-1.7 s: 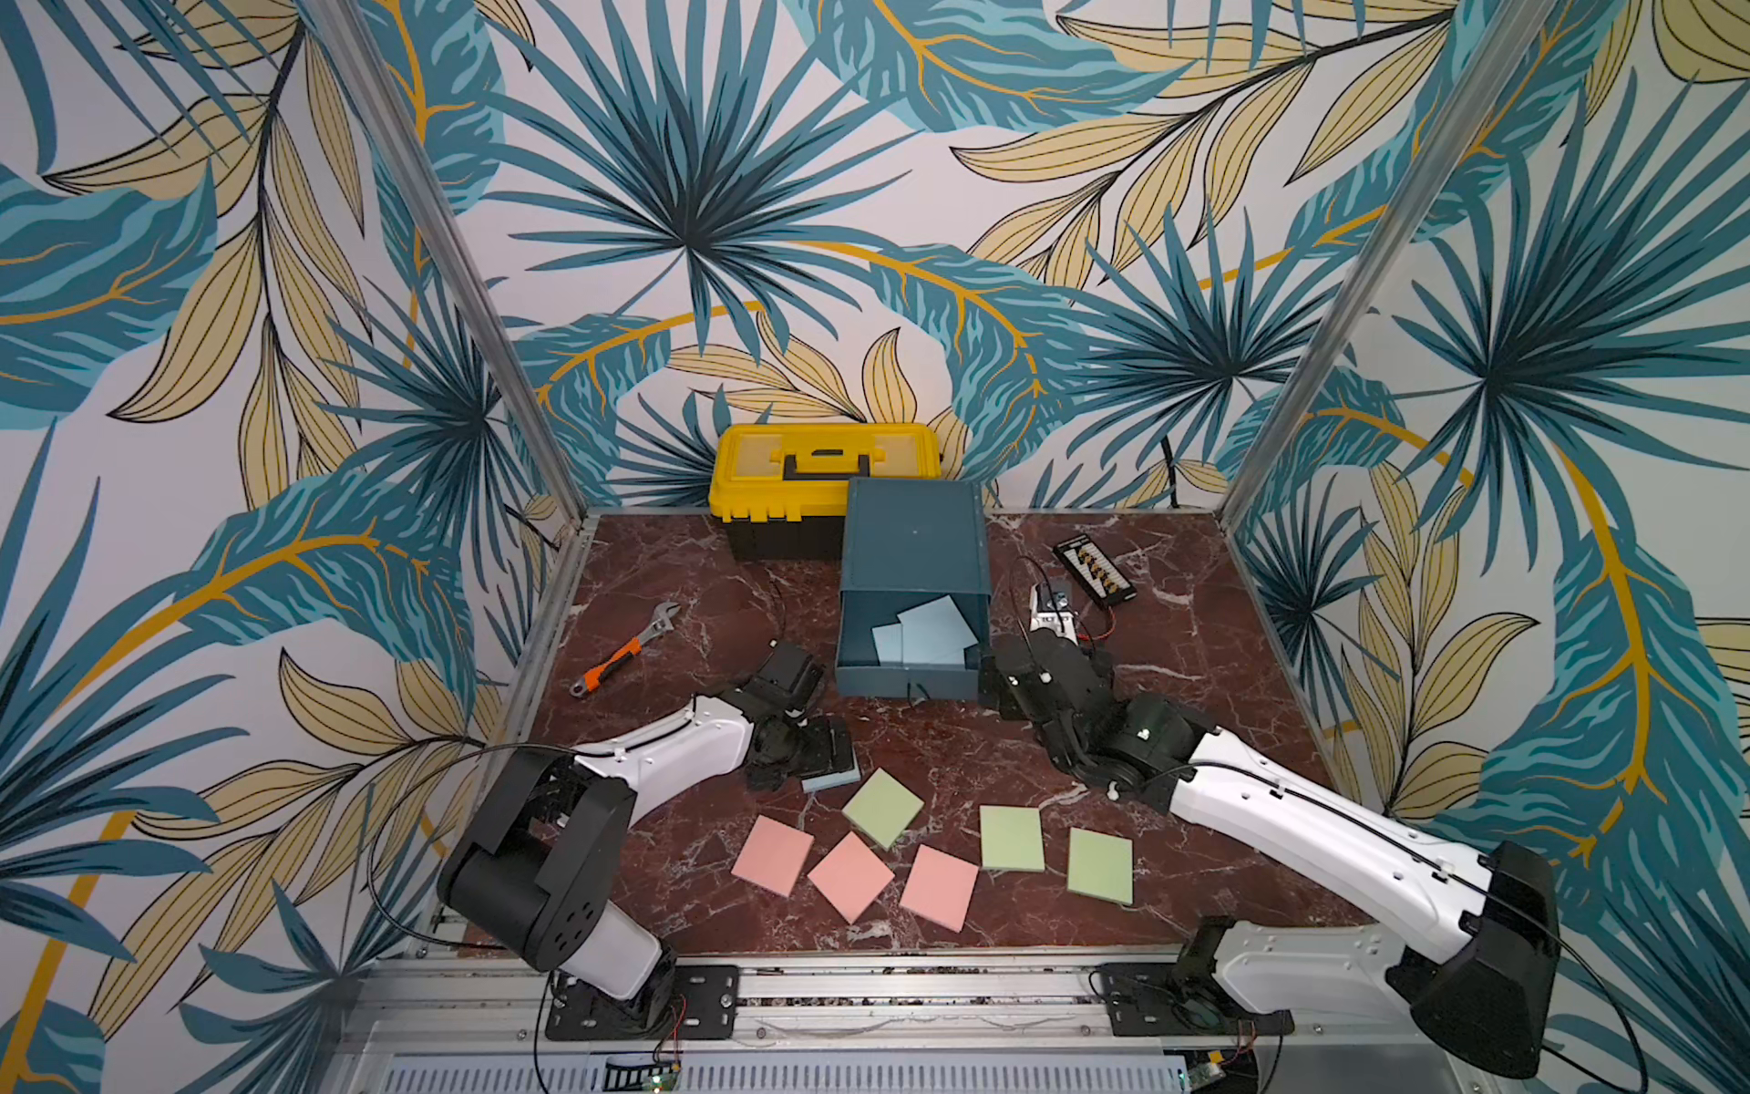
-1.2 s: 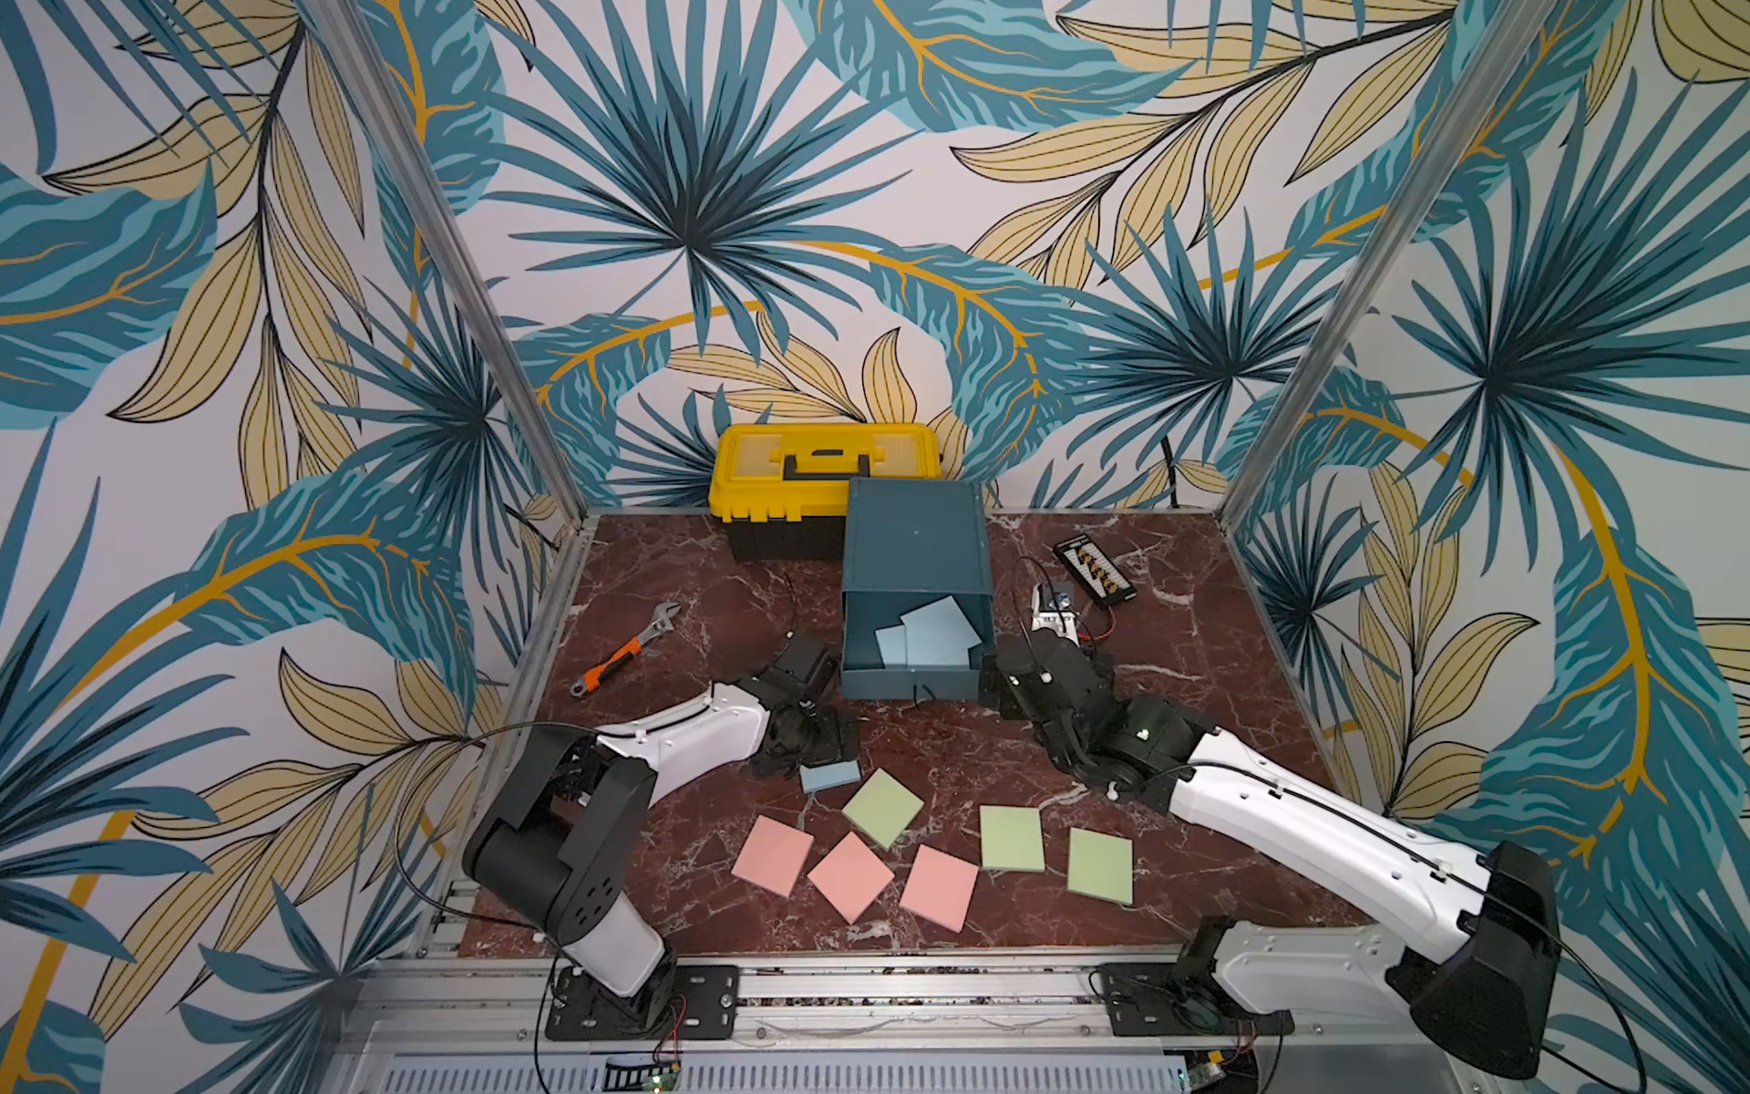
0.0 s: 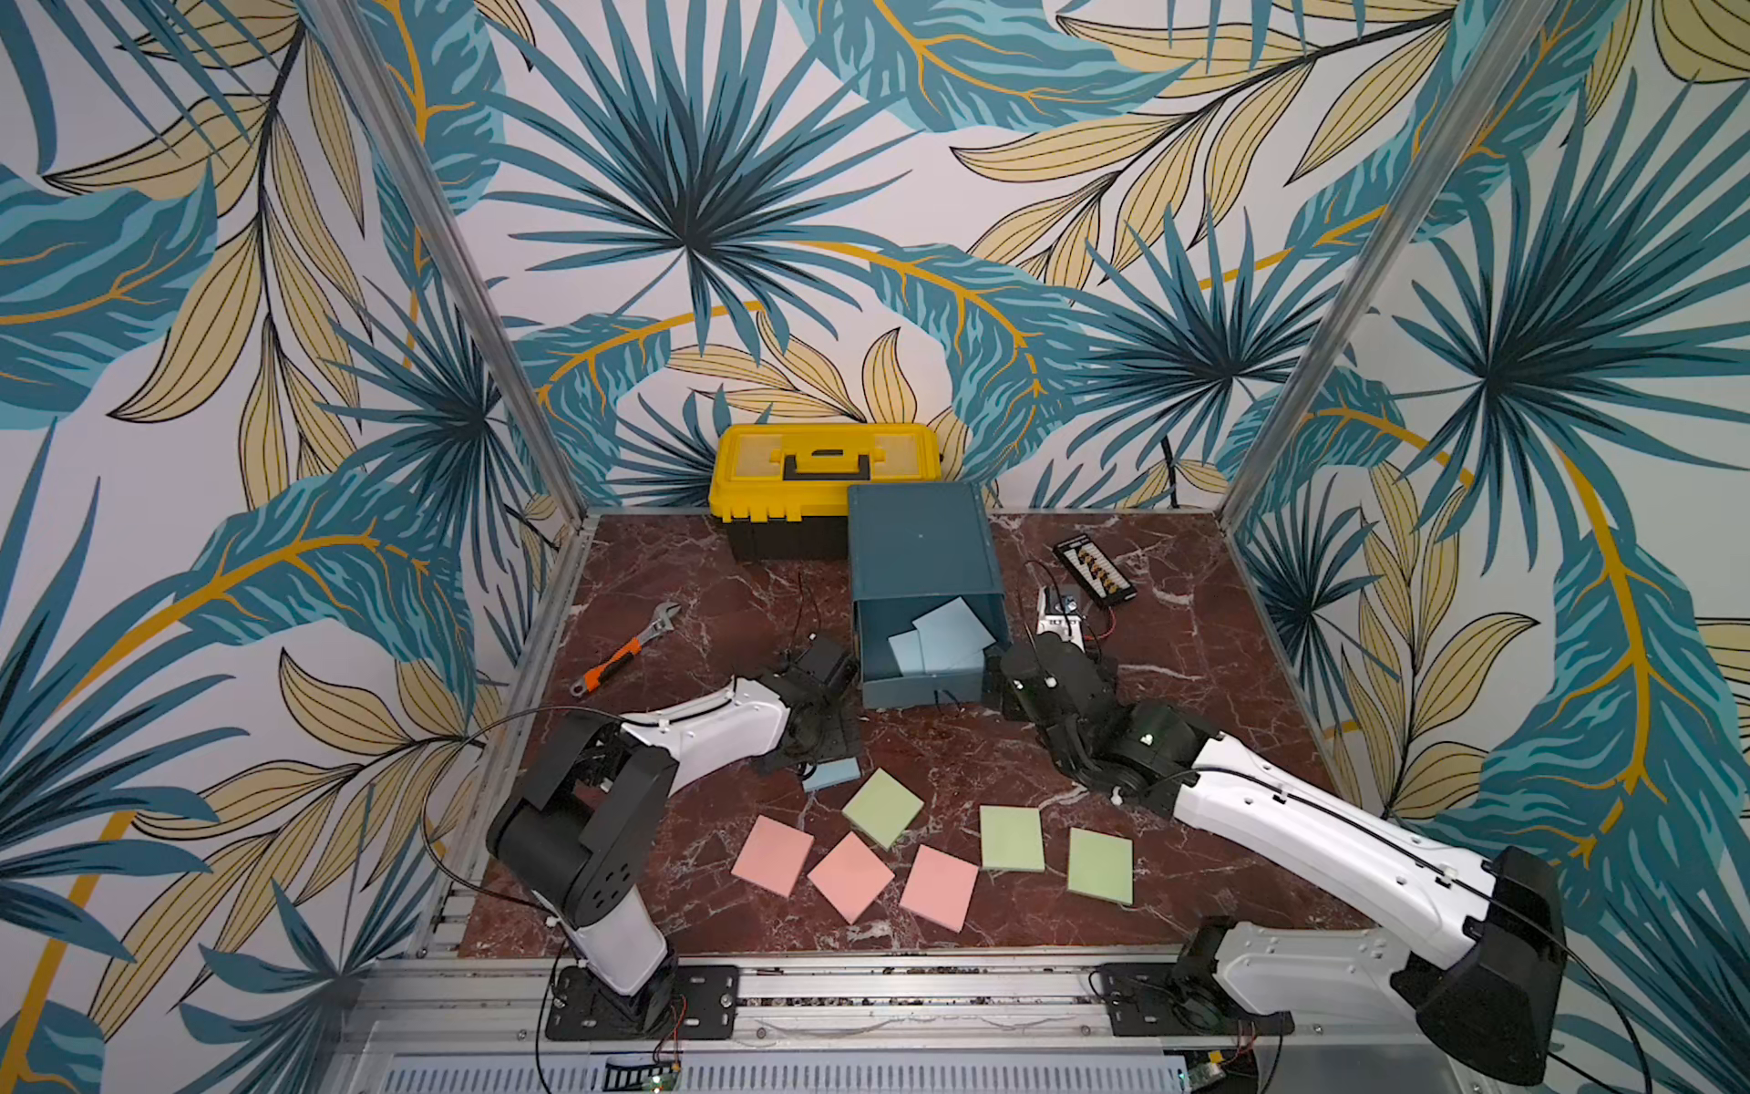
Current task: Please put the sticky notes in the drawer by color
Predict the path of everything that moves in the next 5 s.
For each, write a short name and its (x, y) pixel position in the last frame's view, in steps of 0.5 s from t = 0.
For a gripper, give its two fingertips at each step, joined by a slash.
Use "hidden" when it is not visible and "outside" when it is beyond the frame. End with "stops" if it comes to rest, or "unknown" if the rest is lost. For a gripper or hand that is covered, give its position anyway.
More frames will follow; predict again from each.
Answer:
blue sticky note pad: (828, 766) (825, 768) (823, 769) (822, 771) (815, 771) (800, 774) (791, 758) (793, 730) hidden (897, 653) (905, 659)
robot's left gripper: (777, 759)/(843, 745) (783, 772)/(849, 754) (796, 783)/(861, 759) (794, 782)/(858, 765) (794, 782)/(849, 768) (780, 785)/(833, 769) (763, 776)/(818, 760) (763, 715)/(822, 700) (826, 638)/(888, 630) (877, 620)/(937, 617) (890, 618)/(949, 617)
robot's right gripper: (994, 653)/(1073, 653) (989, 651)/(1068, 651) (989, 650)/(1067, 651) (988, 651)/(1067, 651) (987, 651)/(1066, 651) (987, 651)/(1066, 651) (986, 648)/(1065, 649) (997, 630)/(1078, 630) (1081, 609)/(1163, 627) (1062, 630)/(1138, 648) (1045, 630)/(1118, 648)

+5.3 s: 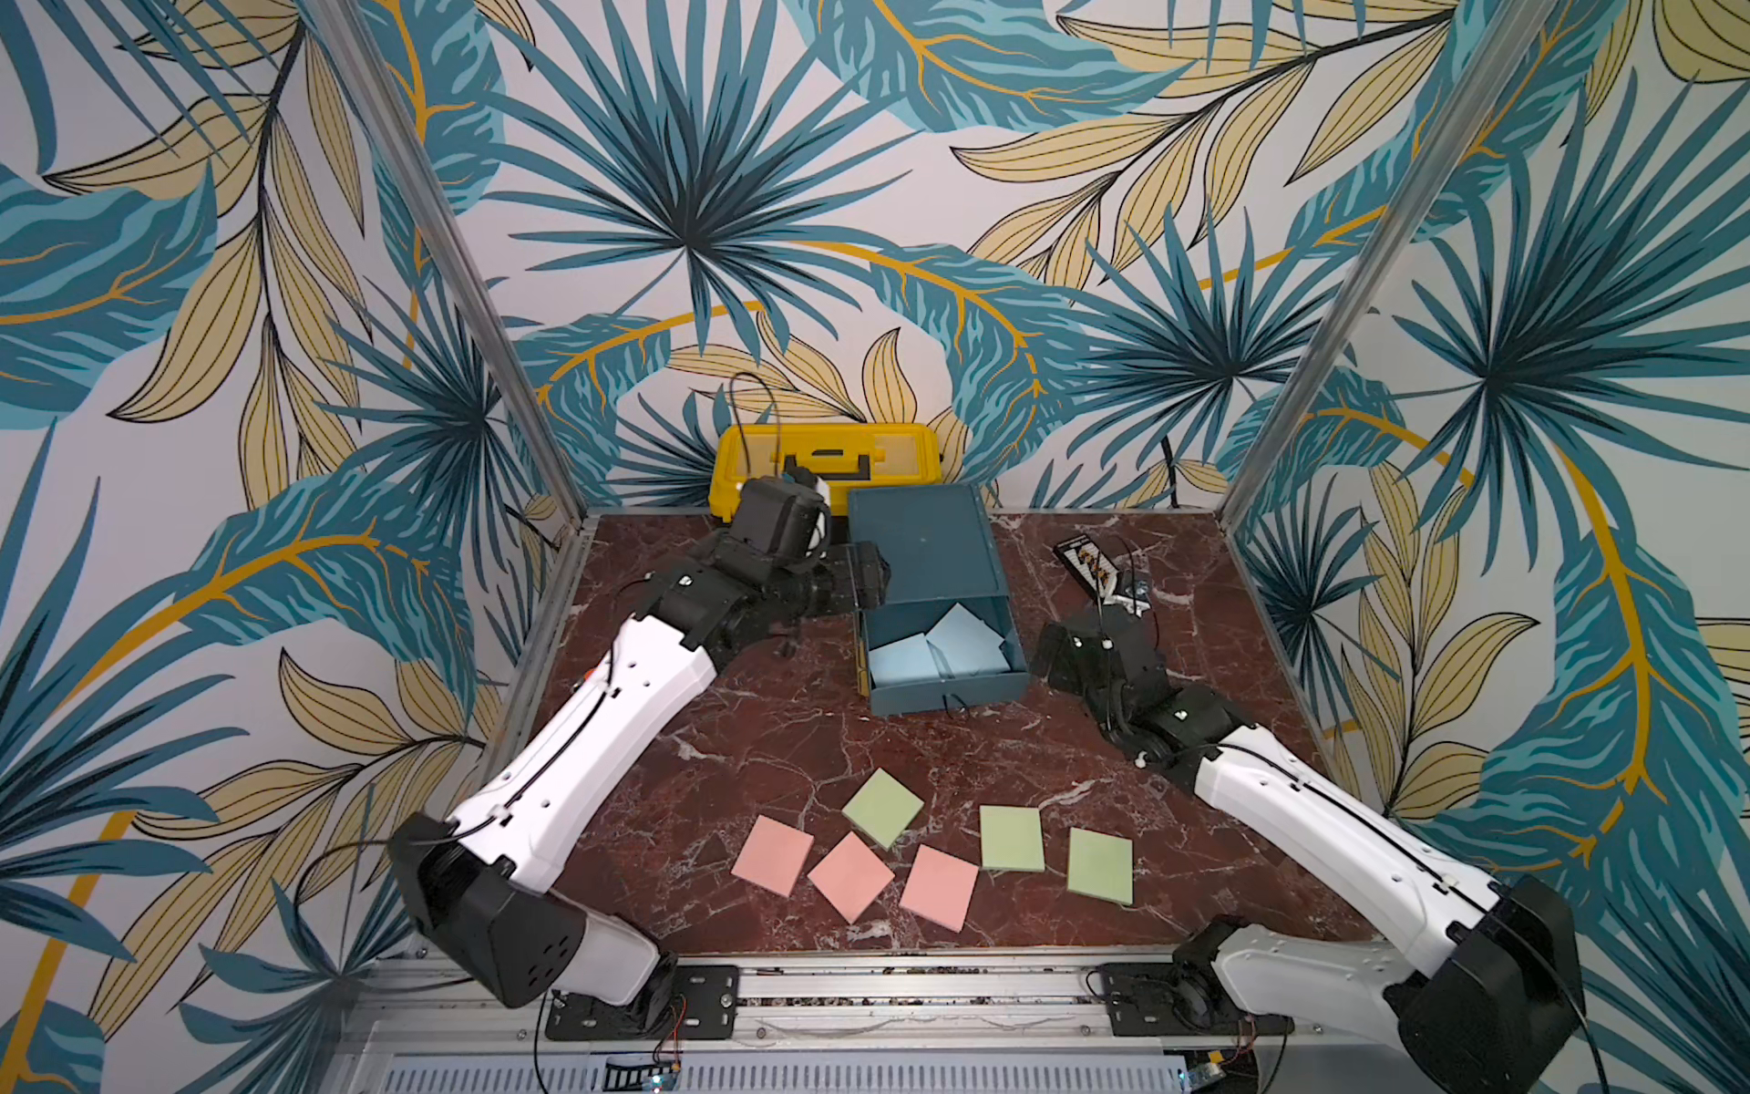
blue sticky note pad: (905, 662) (905, 662) (905, 662) (889, 632) (867, 602) (864, 588) hidden hidden hidden hidden hidden
teal drawer: (946, 654) (946, 654) (943, 654) (924, 632) (900, 604) (900, 589) (900, 580) stops
robot's left gripper: (830, 583)/(894, 574) (768, 630)/(832, 614) (755, 644)/(819, 625) (745, 663)/(808, 641) (739, 666)/(801, 643) (740, 675)/(802, 652) (748, 683)/(808, 660) (758, 689)/(818, 666) (759, 695)/(818, 672) (759, 704)/(815, 682) (752, 713)/(805, 689)
robot's right gripper: (1047, 630)/(1119, 649) (1066, 686)/(1086, 688) (987, 699)/(997, 698) (944, 676)/(955, 674) (915, 648)/(928, 646) (910, 629)/(924, 626) (913, 615)/(927, 613) (906, 615)/(920, 613) (919, 641)/(956, 644) (919, 652)/(941, 670) (907, 641)/(924, 661)

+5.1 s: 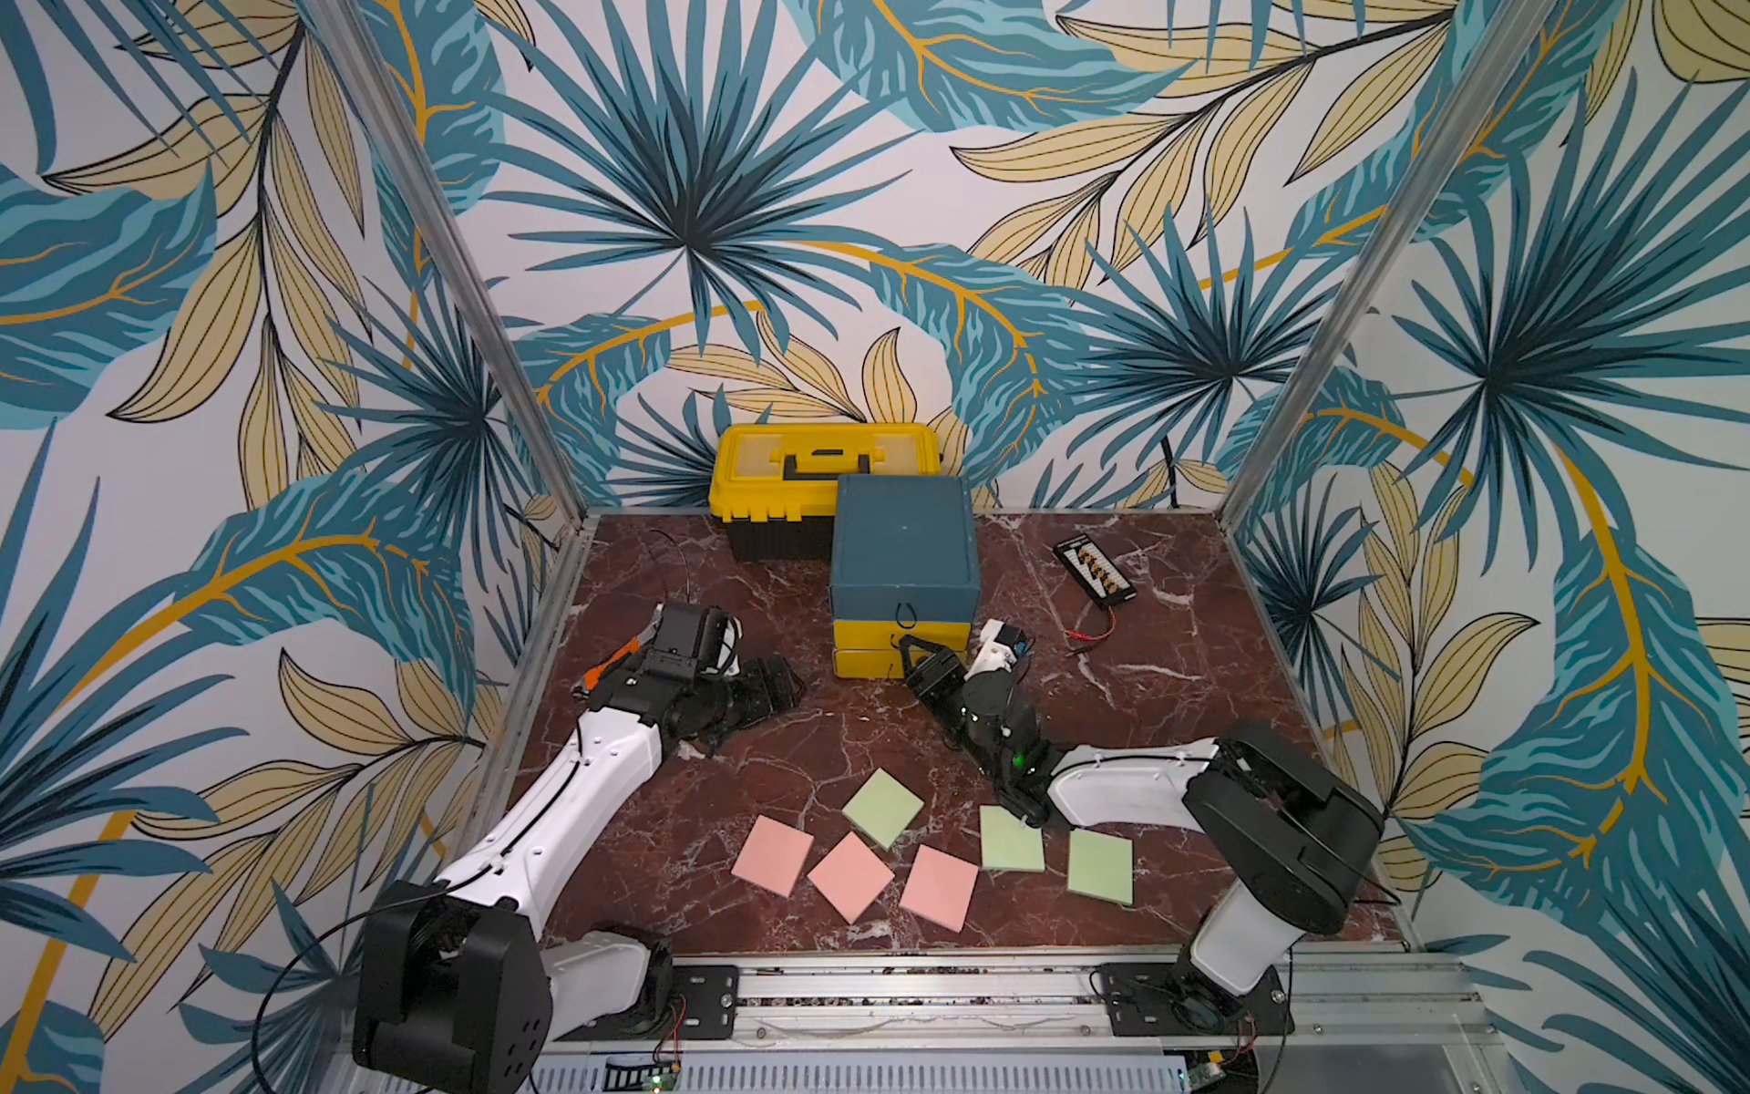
yellow drawer: (900, 629) (900, 629) (900, 629) (900, 629) (900, 629) (900, 629) (900, 631) (900, 639) (900, 651) (902, 660) (902, 666)
robot's right gripper: (904, 639)/(920, 658) (895, 635)/(908, 654) (888, 640)/(901, 659) (889, 633)/(901, 650) (890, 641)/(894, 646) (889, 642)/(891, 644) (889, 647)/(890, 649) (886, 668)/(887, 670) (891, 690)/(892, 692) (891, 703)/(893, 705) (890, 715)/(892, 717)

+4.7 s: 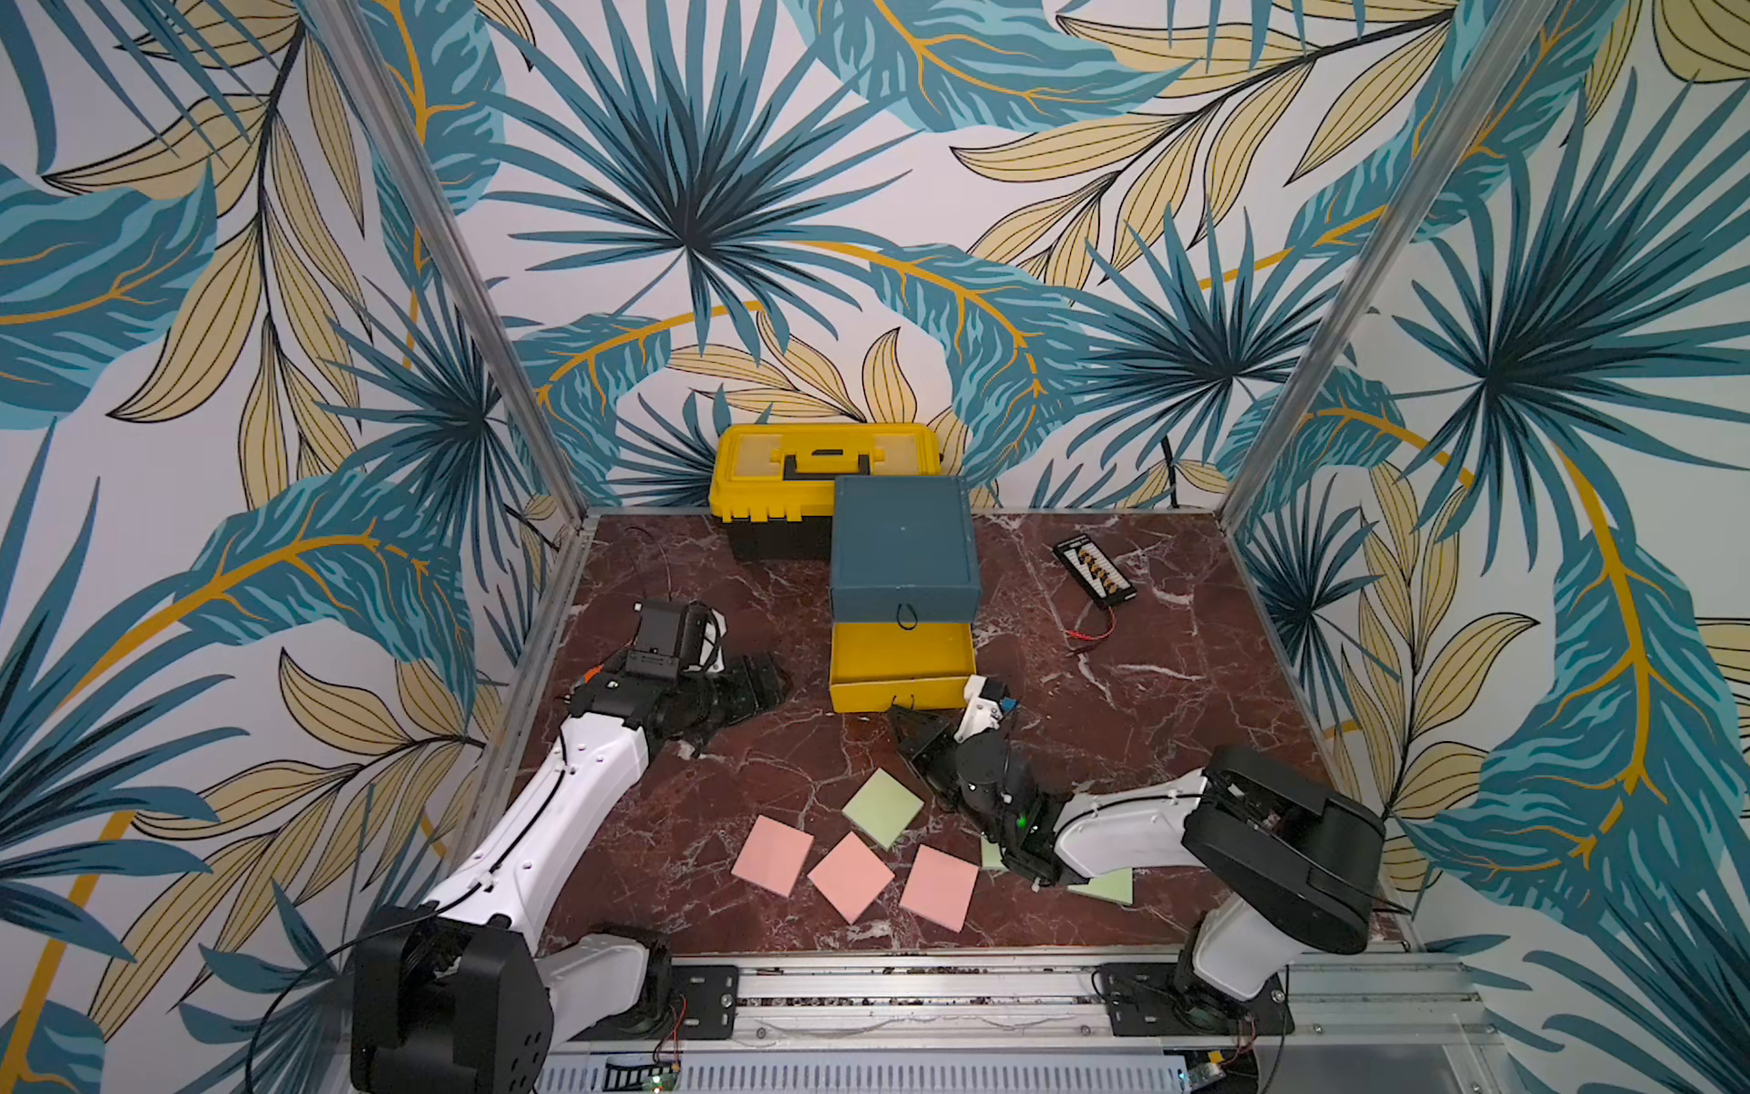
robot's right gripper: (890, 710)/(891, 712) (891, 720)/(893, 721) (884, 725)/(888, 731) (876, 732)/(891, 749) (945, 744)/(976, 761) (1063, 829)/(1130, 853) (1077, 874)/(1157, 903) (1067, 876)/(1145, 904) (1065, 871)/(1142, 900) (1043, 873)/(1117, 903) (1045, 851)/(1117, 883)

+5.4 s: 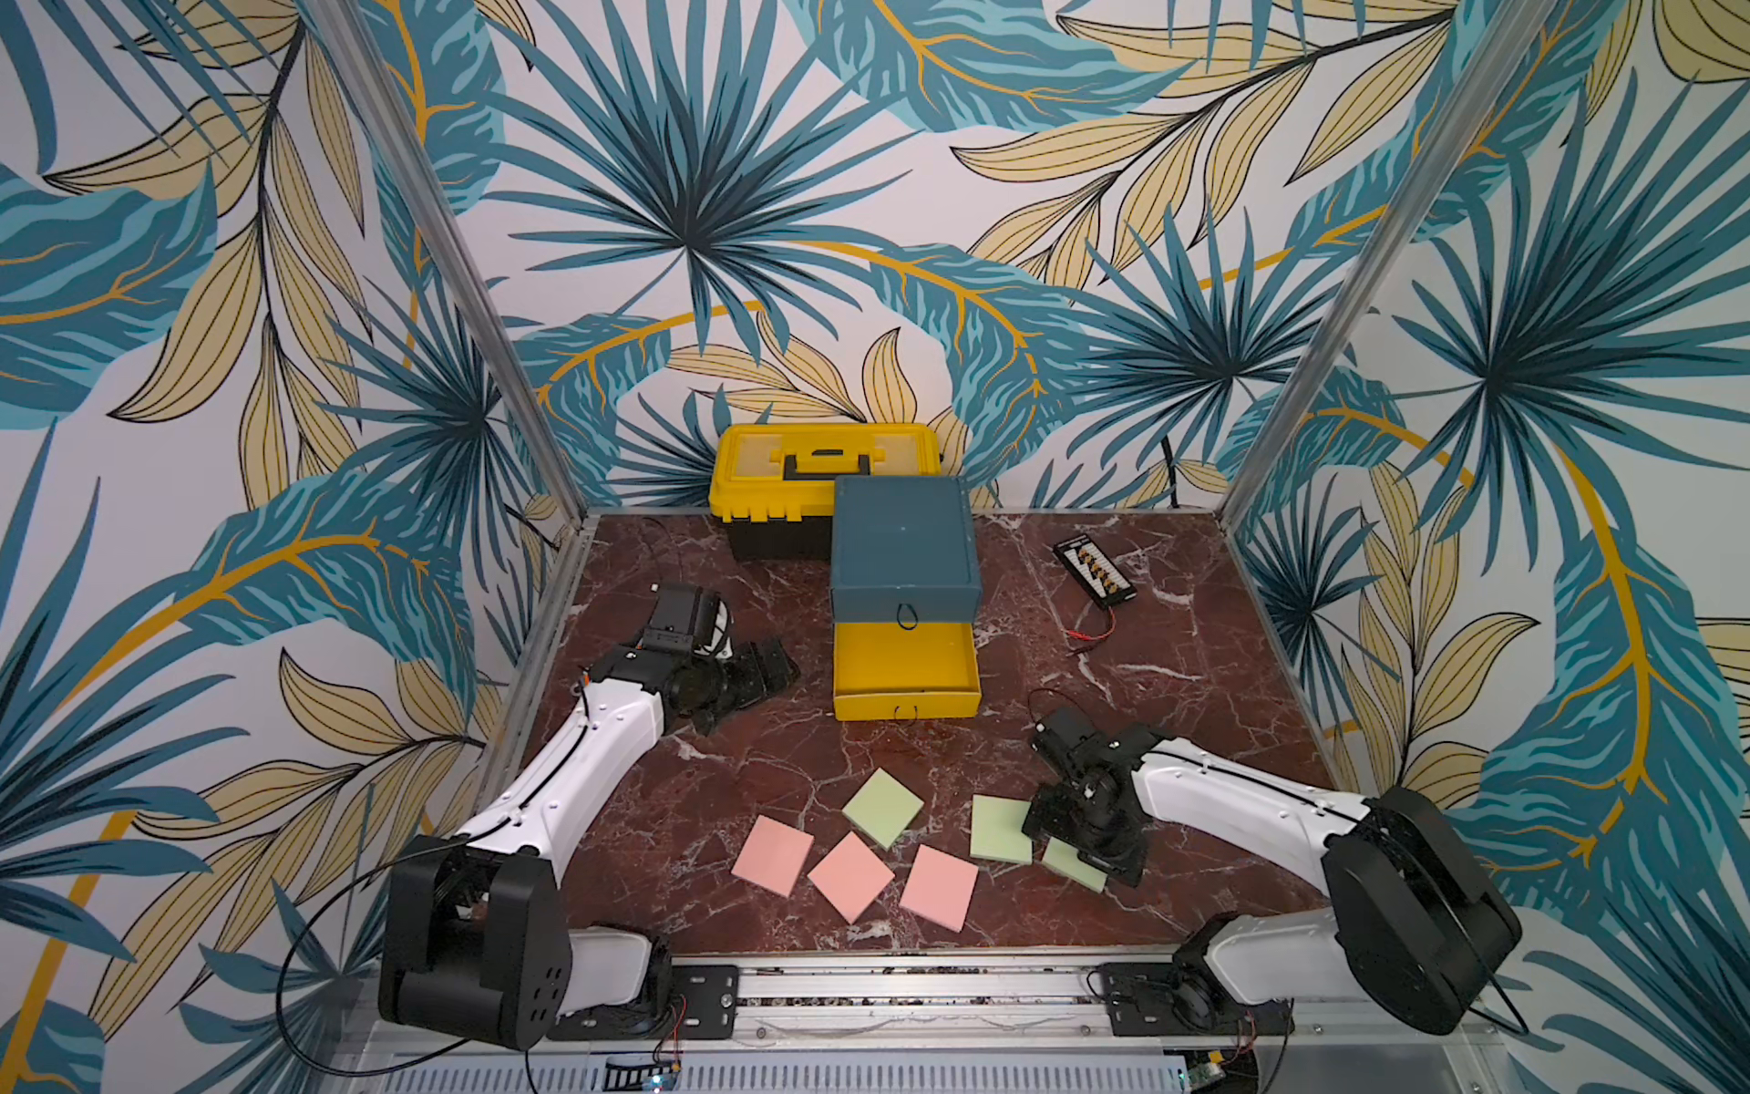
green sticky note pad: (1080, 856) (1077, 829) (1070, 742) (1015, 686) (949, 660) (931, 655) stops
robot's right gripper: (1038, 841)/(1107, 874) (1048, 842)/(1097, 868) (1043, 727)/(1091, 748) (951, 669)/(1001, 672) (918, 664)/(966, 663) (903, 667)/(957, 663) (896, 655)/(956, 650) (936, 645)/(1001, 639) (1021, 717)/(1091, 715) (1010, 800)/(1084, 798) (962, 828)/(1037, 833)

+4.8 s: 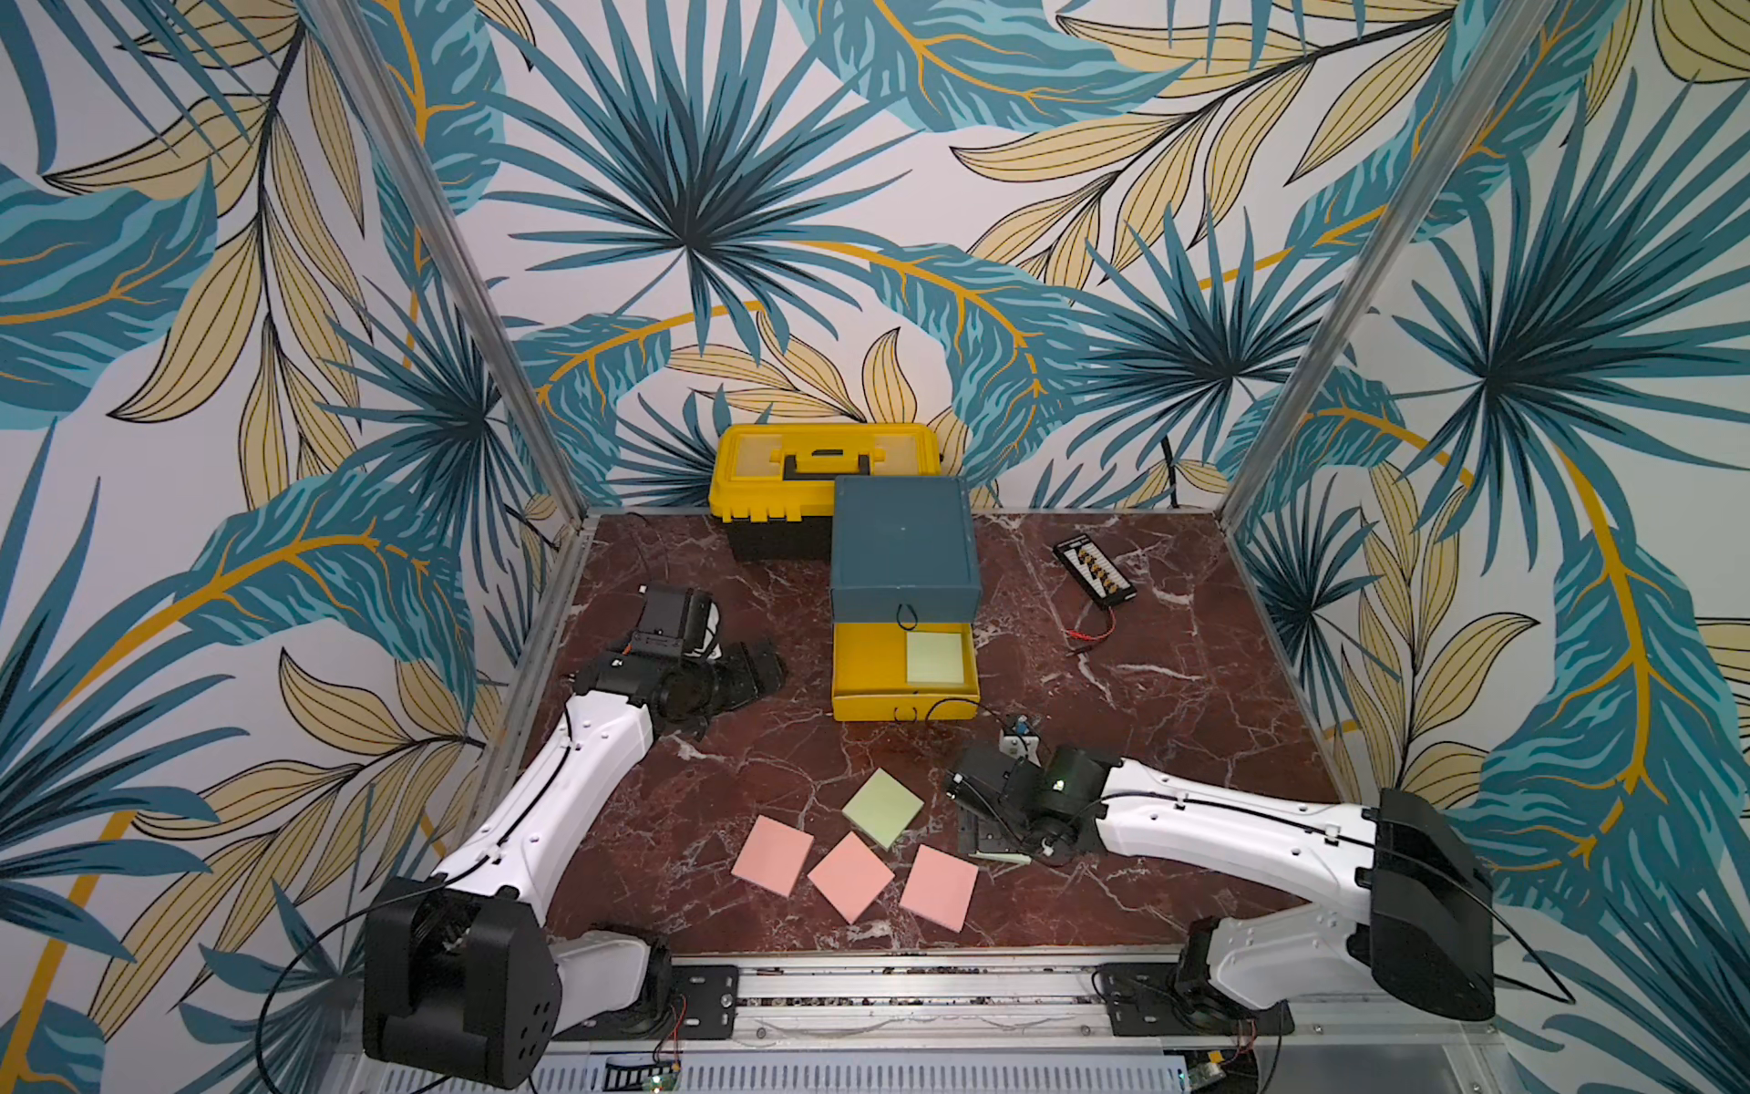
green sticky note pad: (1001, 829) (1001, 829) (1001, 829) (1001, 829) (1001, 829) (1004, 818) (984, 763) (941, 699) (904, 668) (883, 659) (878, 659)
robot's right gripper: (970, 825)/(1045, 825) (962, 831)/(1037, 839) (962, 826)/(1034, 838) (962, 824)/(1033, 836) (968, 824)/(1026, 833) (972, 823)/(1025, 831) (975, 737)/(1033, 741) (920, 680)/(979, 676) (875, 668)/(930, 662) (859, 661)/(913, 654) (850, 659)/(907, 652)

